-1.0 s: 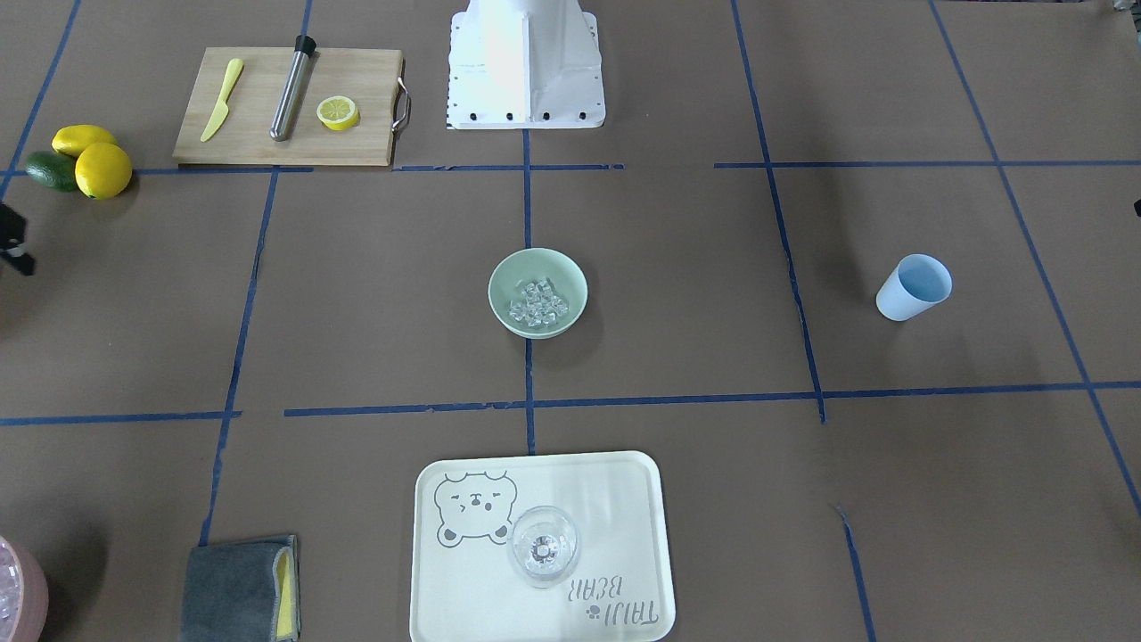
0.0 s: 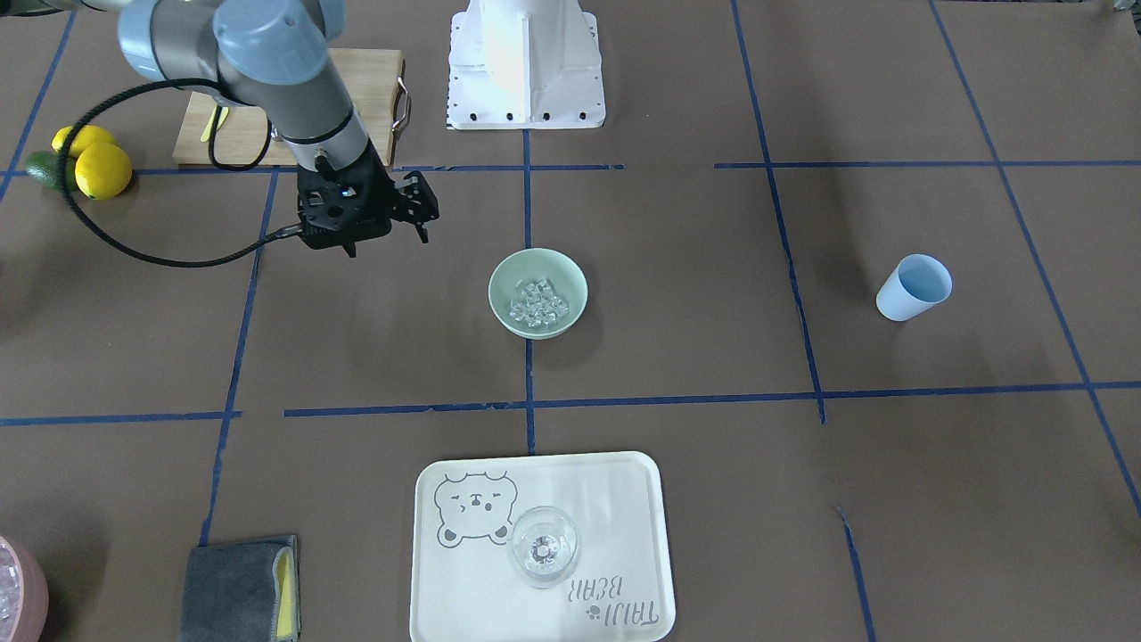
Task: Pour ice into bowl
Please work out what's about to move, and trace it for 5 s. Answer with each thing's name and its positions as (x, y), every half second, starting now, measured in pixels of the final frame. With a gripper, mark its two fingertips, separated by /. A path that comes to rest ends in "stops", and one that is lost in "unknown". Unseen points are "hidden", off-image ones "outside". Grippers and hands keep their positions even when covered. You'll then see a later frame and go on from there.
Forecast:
green bowl with ice: (537, 294) (537, 294) (537, 294) (539, 290) (541, 286) (522, 284) (458, 284) (382, 285) (284, 288) (202, 292) (192, 299)
robot's right gripper: (422, 242)/(356, 255) (489, 264)/(424, 273) (518, 293)/(470, 297) (506, 294)/(488, 296) (503, 292)/(486, 294) (492, 294)/(489, 294) (438, 291)/(435, 291) (325, 297)/(321, 297) (205, 299)/(202, 300) (155, 301)/(152, 302) (142, 320)/(139, 321)

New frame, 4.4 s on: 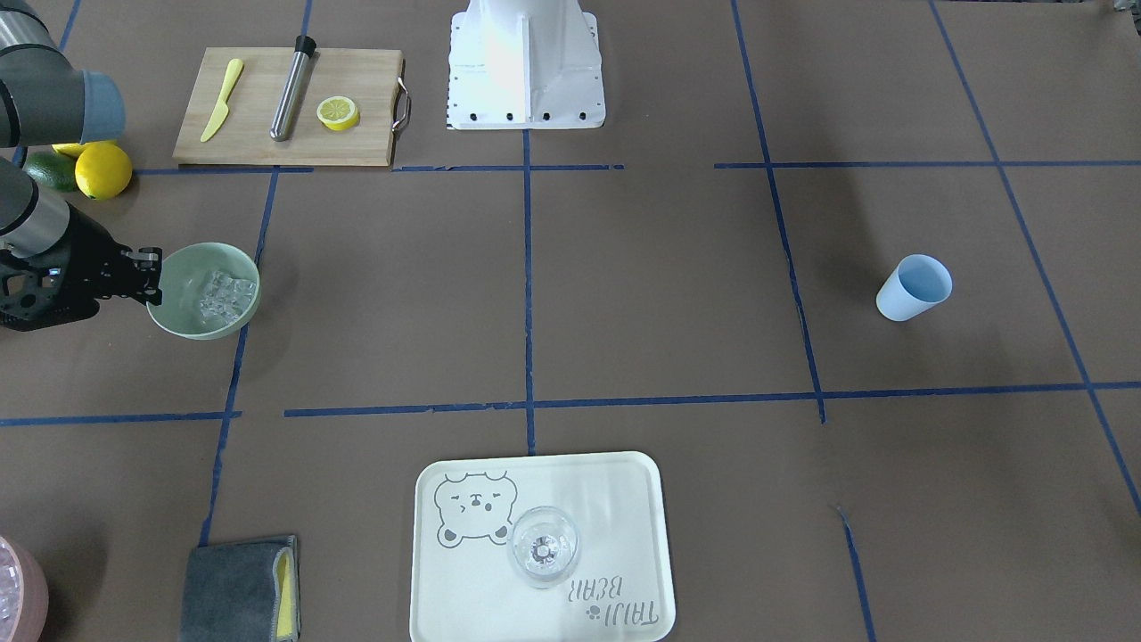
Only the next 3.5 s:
green bowl with ice: (203, 291) (194, 298) (185, 305) stops
robot's right gripper: (158, 300)/(154, 300) (144, 317)/(141, 317) (134, 326)/(124, 328) (119, 325)/(56, 338) outside outside outside outside

